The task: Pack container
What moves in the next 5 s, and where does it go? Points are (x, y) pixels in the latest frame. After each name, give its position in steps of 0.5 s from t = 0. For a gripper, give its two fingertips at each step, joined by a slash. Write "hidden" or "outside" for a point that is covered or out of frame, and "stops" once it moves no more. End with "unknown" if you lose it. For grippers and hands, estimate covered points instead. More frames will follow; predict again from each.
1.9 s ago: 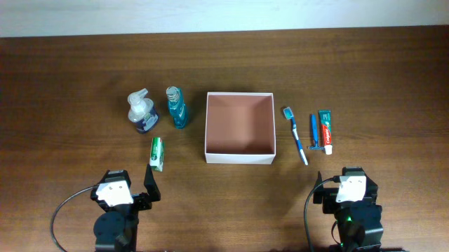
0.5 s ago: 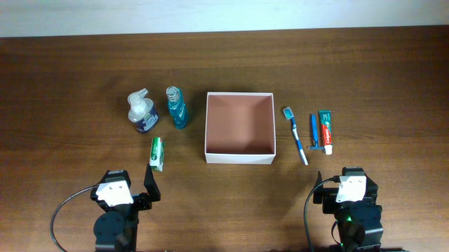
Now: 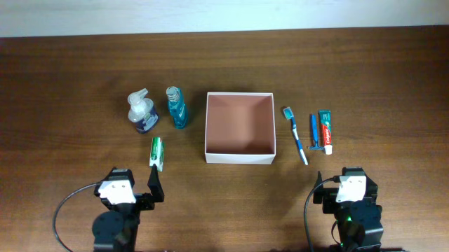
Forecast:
clear pump soap bottle: (142, 113) (142, 113) (142, 113) (142, 113) (135, 112) (134, 111) (135, 113) (137, 116) (138, 117) (138, 119) (133, 98)
robot's left gripper: (118, 169)/(154, 166) (108, 107)/(149, 104) (115, 93)/(153, 94) (119, 109)/(145, 109) (117, 100)/(141, 99) (125, 99)/(139, 100) (124, 103)/(146, 104) (128, 111)/(144, 109) (126, 113)/(148, 111) (130, 115)/(144, 113) (124, 92)/(142, 93)

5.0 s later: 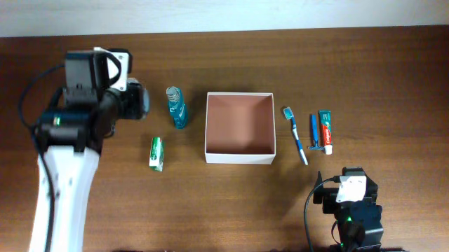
clear pump soap bottle: (133, 98) (203, 107) (219, 108) (225, 108) (226, 108) (226, 107) (226, 107) hidden hidden (226, 107) (226, 107)
robot's left gripper: (124, 92)/(142, 93) (200, 96)/(217, 101) (220, 104)/(234, 105) (212, 101)/(243, 104) (158, 97)/(198, 101) (159, 97)/(191, 99) (172, 103)/(186, 105) (163, 92)/(177, 93) (223, 117)/(238, 122) (255, 108)/(268, 112) (245, 102)/(273, 110)

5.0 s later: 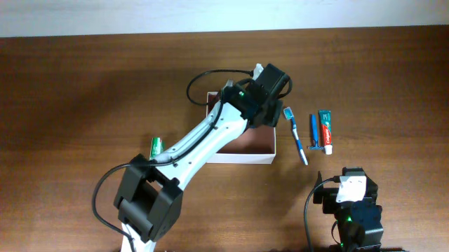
green and white soap box: (156, 154) (156, 154) (156, 154) (158, 146) (179, 134) hidden (248, 139) (253, 146) stops
robot's left gripper: (245, 102)/(273, 110) (158, 104)/(198, 110) (144, 142)/(177, 141) (160, 154)/(166, 154) (178, 118)/(185, 119) (249, 129)/(252, 135) (238, 114)/(251, 144) (161, 90)/(198, 107) (95, 92)/(139, 90) stops
robot's right gripper: (319, 174)/(356, 172) (319, 174)/(356, 173) (319, 174)/(356, 172) (319, 174)/(356, 173) (319, 174)/(356, 173) (319, 174)/(356, 173) (319, 174)/(356, 173) (319, 173)/(356, 172) (283, 186)/(312, 168) (288, 171)/(316, 163) (285, 136)/(315, 136)

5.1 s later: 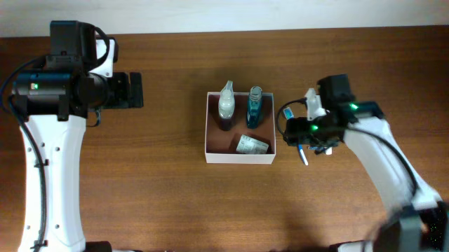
blue and white toothbrush: (295, 135) (295, 135) (295, 137) (301, 136) (294, 140) (288, 144) (290, 144) (292, 143) (285, 136) (239, 139) (234, 143)
robot's right gripper: (285, 139)/(310, 140) (288, 141)/(301, 142) (295, 144)/(298, 144) (301, 142)/(301, 142) (280, 127)/(280, 127) (282, 140)/(293, 139) (282, 144)/(285, 144) (291, 144)/(291, 144) (276, 137)/(276, 137) (237, 135)/(238, 132) (262, 131)/(295, 116)

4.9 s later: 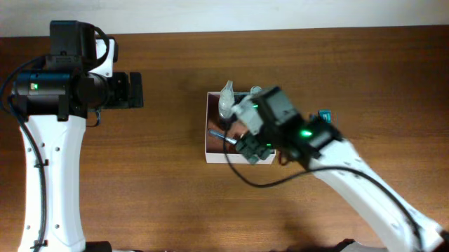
blue razor: (314, 132) (314, 132) (314, 132) (312, 132) (292, 132) (267, 131) (247, 131) stops
toothpaste tube: (326, 132) (326, 132) (326, 132) (326, 132) (326, 132) (326, 132) (326, 132) (326, 132) (316, 132) (271, 128) (239, 129)
robot's right gripper: (243, 145)/(269, 119) (309, 125)/(332, 129) (305, 135)/(317, 138) (310, 139)/(310, 139) (285, 136)/(285, 136) (245, 137)/(249, 129) (293, 113)/(322, 107) (315, 137)/(332, 140) (321, 143)/(324, 144) (284, 129)/(284, 129) (247, 134)/(249, 128)

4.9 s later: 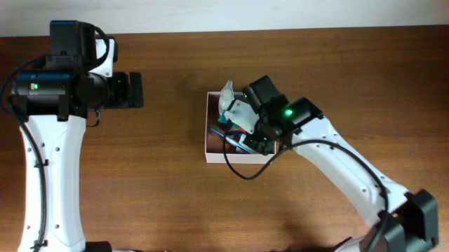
robot's left gripper: (96, 93)/(139, 90) (96, 93)/(139, 90) (96, 93)/(139, 90) (96, 93)/(139, 90) (96, 92)/(139, 90) (96, 93)/(139, 90) (96, 92)/(139, 90) (91, 103)/(139, 103) (116, 174)/(153, 173) (123, 181)/(158, 180) (123, 181)/(158, 180)
robot's right gripper: (252, 135)/(252, 135) (244, 142)/(264, 111) (283, 146)/(324, 113) (349, 139)/(405, 129) (328, 172)/(367, 174) (318, 178)/(353, 181) stops

